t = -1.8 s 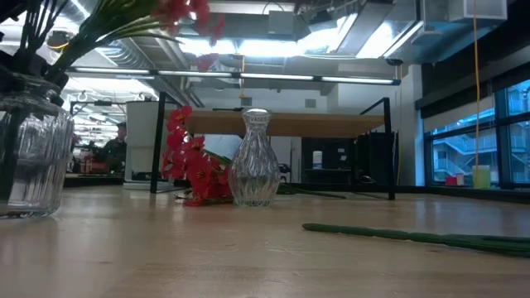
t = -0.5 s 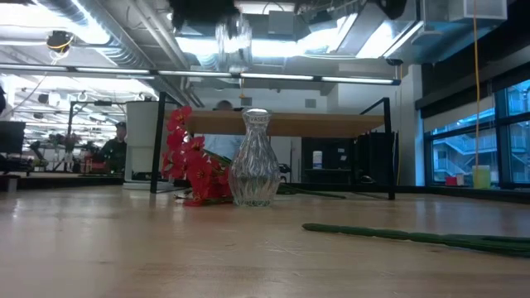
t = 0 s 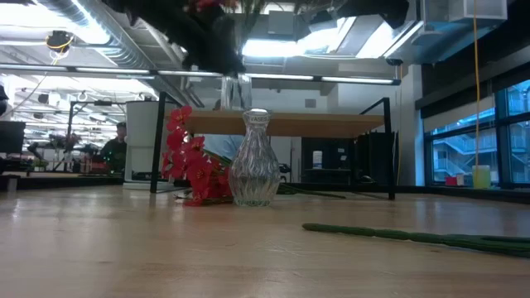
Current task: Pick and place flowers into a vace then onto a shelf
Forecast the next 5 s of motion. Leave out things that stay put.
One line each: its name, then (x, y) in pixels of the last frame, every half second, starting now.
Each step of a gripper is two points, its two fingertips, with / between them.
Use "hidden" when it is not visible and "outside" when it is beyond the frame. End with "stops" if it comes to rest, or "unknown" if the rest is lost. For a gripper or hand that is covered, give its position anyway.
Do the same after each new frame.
red flower bunch: (228, 168) (228, 168) (228, 168) (228, 168) (228, 168) (228, 168) (228, 168) (228, 168) (233, 170) (244, 147) (252, 25)
robot's left gripper: (236, 72)/(243, 69) (239, 81)/(248, 78) (233, 83)/(244, 78) (216, 71)/(225, 63) (183, 29)/(178, 2) (94, 62)/(86, 35) (70, 92)/(65, 78) stops
robot's right gripper: outside/(337, 13) outside/(337, 14) outside/(338, 13) outside/(339, 13) outside/(342, 8) (314, 81)/(312, 91) (288, 154)/(285, 152) (281, 191)/(278, 185) (283, 194)/(282, 193) (300, 181)/(300, 181) (263, 21)/(263, 21)

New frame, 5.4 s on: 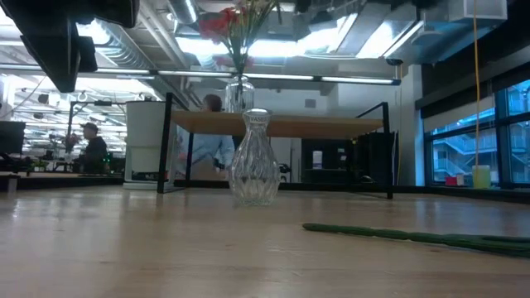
red flower bunch: (274, 2) (280, 2) (264, 14) (247, 27) (235, 39) (236, 51) (237, 60) (234, 55) stops
robot's left gripper: (66, 91)/(61, 80) (70, 92)/(65, 80) (70, 92)/(65, 80) (70, 92)/(65, 80) (70, 92)/(65, 80) (70, 92)/(65, 81) (70, 92)/(65, 80) (68, 91)/(63, 80) (68, 91)/(62, 80) outside outside
robot's right gripper: outside outside outside/(258, 1) (238, 37)/(238, 38) (233, 68)/(233, 69) (232, 83)/(232, 88) (232, 87)/(232, 99) (234, 75)/(234, 92) (279, 82)/(274, 100) (345, 55)/(336, 80) (388, 81)/(379, 107)

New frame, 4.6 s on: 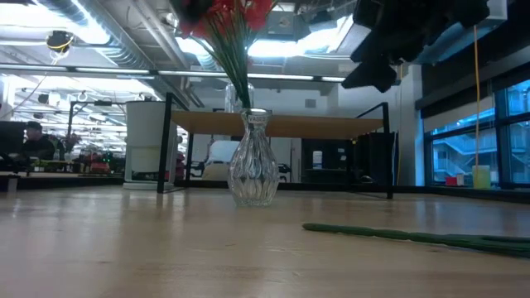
robot's left gripper: outside outside outside (516, 86)/outside outside outside outside outside outside outside outside
robot's right gripper: (349, 57)/(341, 83) (411, 88)/(404, 114) (480, 62)/(470, 98) (491, 57)/(480, 96) (489, 58)/(478, 97) (488, 57)/(478, 96) (489, 58)/(477, 96) (487, 58)/(475, 96) (463, 60)/(455, 94) (407, 4)/(395, 44) outside

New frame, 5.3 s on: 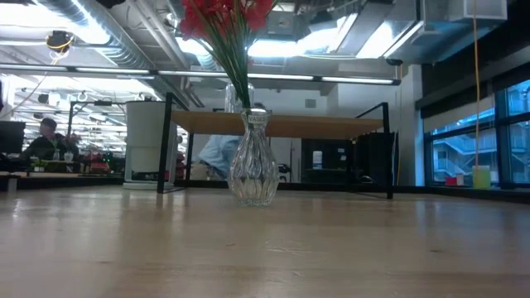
red flower bunch: (234, 54) (234, 54) (234, 54) (234, 54) (234, 54) (234, 55) (235, 56) (235, 58) (243, 58) (253, 56) (261, 58)
blue flower bunch with green stem: hidden hidden hidden hidden hidden hidden hidden (253, 12) (251, 23) (253, 31) (259, 36)
pear-shaped cut glass vase: (253, 160) (253, 160) (253, 160) (253, 160) (253, 160) (253, 160) (253, 159) (253, 159) (261, 159) (269, 159) (273, 160)
robot's right gripper: outside outside outside outside outside outside outside (234, 19)/(234, 19) (234, 44)/(235, 44) (239, 55)/(240, 55) (241, 60)/(245, 64)

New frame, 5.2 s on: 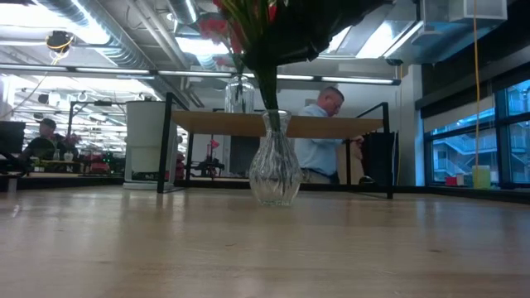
red flower bunch: (264, 59) (267, 60) (267, 59) (268, 59) (269, 59) (269, 58) (270, 57) (277, 44) (306, 5) (317, 19) (318, 27)
blue flower bunch with green stem: (261, 38) (264, 46) (259, 46) (260, 46) (261, 46) (261, 46) (261, 46) (268, 36) (300, 4) (311, 14) (311, 21)
pear-shaped cut glass vase: (275, 160) (275, 160) (275, 160) (275, 160) (275, 160) (275, 160) (275, 160) (280, 134) (305, 37) (317, 74) (318, 86)
robot's right gripper: (241, 61)/(246, 65) (258, 80)/(262, 84) (254, 68)/(260, 78) (274, 74)/(279, 86) (289, 106)/(297, 112) (271, 120)/(281, 124) (257, 126)/(269, 132) (259, 123)/(266, 128) (305, 8)/(309, 19) (314, 54)/(320, 58) (309, 78)/(315, 82)

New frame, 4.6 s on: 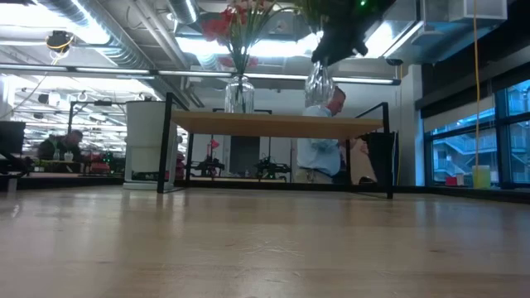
red flower bunch: (320, 22) (318, 28) (316, 34) (314, 39) (314, 39) (316, 39) (317, 40) (321, 41) stops
blue flower bunch with green stem: (313, 17) (311, 22) (308, 28) (306, 33) stops
pear-shaped cut glass vase: (320, 81) (318, 87) (316, 92) (314, 97) stops
robot's left gripper: outside outside outside outside outside outside outside outside outside outside (142, 9)/(141, 4)
robot's right gripper: (313, 61)/(319, 65) (309, 78)/(315, 82) (306, 83)/(312, 87) (306, 84)/(315, 89) (308, 85)/(317, 91) (309, 85)/(315, 90) (314, 76)/(320, 81) (359, 57)/(363, 64) (384, 11)/(381, 30) outside/(406, 9) outside/(419, 14)

